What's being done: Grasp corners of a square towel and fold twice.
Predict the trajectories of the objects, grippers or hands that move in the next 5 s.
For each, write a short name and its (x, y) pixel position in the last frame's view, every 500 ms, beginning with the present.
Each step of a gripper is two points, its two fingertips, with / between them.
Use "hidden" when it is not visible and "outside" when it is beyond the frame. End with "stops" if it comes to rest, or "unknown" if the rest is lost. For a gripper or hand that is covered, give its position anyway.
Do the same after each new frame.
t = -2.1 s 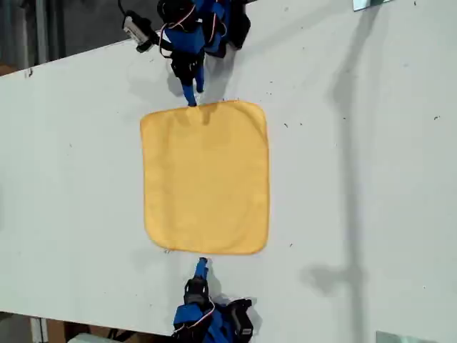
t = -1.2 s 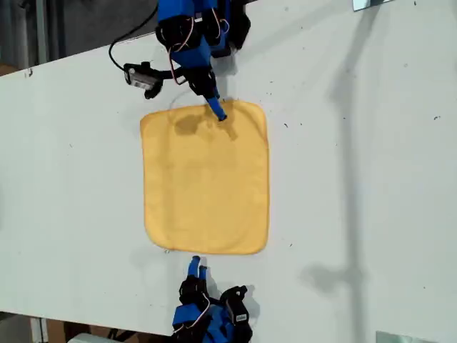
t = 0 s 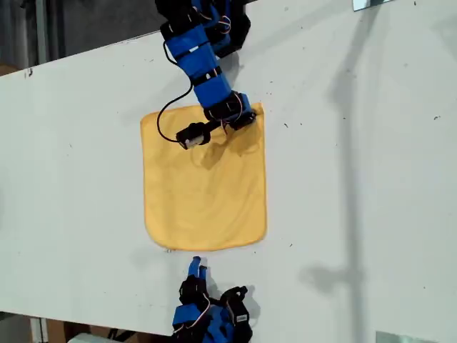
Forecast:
yellow square towel: (204, 177) (204, 177) (204, 177) (204, 177) (204, 177) (201, 177) (191, 178) (171, 179) (161, 179) stops
robot's left gripper: (203, 264)/(200, 258) (218, 260)/(216, 255) (245, 243)/(246, 230) (258, 234)/(257, 218) (267, 237)/(266, 231) (262, 238)/(262, 237) (228, 233)/(228, 233) (156, 232)/(156, 232) (124, 238)/(124, 237) (127, 235)/(127, 235) (142, 244)/(142, 244)
robot's right gripper: (244, 104)/(245, 106) (239, 111)/(239, 112) (238, 111)/(239, 111) (238, 110)/(238, 111) (238, 110)/(238, 110) (238, 109)/(238, 109) (211, 114)/(212, 114) (146, 130)/(147, 131) (126, 124)/(126, 124) (127, 120)/(127, 120) (148, 122)/(148, 122)

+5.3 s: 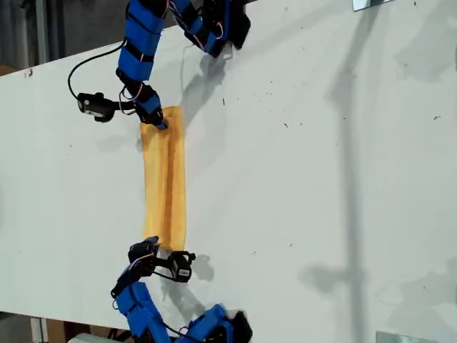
yellow square towel: (164, 179) (165, 179) (165, 179) (167, 180) (168, 179) (168, 181) (168, 180) (167, 177) (167, 173) (165, 162) (165, 174)
robot's left gripper: (155, 242)/(155, 242) (168, 240)/(168, 240) (175, 243)/(172, 232) (177, 246)/(176, 236) (183, 253)/(182, 242) (176, 249)/(174, 238) (174, 250)/(172, 239) (185, 254)/(183, 243) (184, 254)/(182, 243) (190, 268)/(186, 258) (197, 267)/(194, 258)
robot's right gripper: (161, 119)/(161, 120) (170, 116)/(170, 116) (173, 114)/(174, 133) (173, 110)/(175, 131) (176, 104)/(179, 126) (177, 105)/(180, 126) (176, 106)/(180, 129) (163, 108)/(166, 130) (163, 107)/(164, 111) (158, 99)/(158, 100) (144, 135)/(144, 136)

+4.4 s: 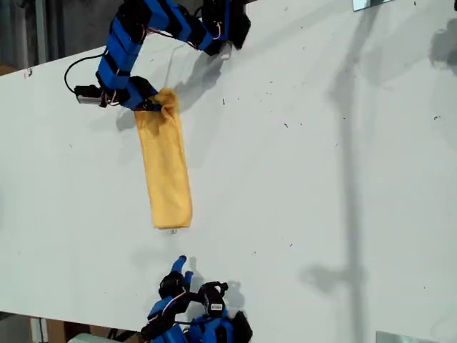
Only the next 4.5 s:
yellow square towel: (165, 160) (165, 171) (165, 185) (167, 193) (170, 197) stops
robot's left gripper: (186, 267)/(183, 257) (197, 267)/(194, 258) (196, 267)/(192, 259) (195, 268)/(191, 260) (195, 268)/(191, 260) (195, 268)/(191, 260) (193, 270)/(188, 264) (198, 268)/(195, 261) (200, 267)/(199, 262) (200, 267)/(199, 262)
robot's right gripper: (162, 96)/(162, 97) (148, 127)/(148, 128) (147, 174)/(148, 174) (159, 201)/(159, 202) (156, 201)/(160, 214) (140, 160)/(141, 175) (177, 97)/(174, 113) (191, 84)/(189, 89) stops

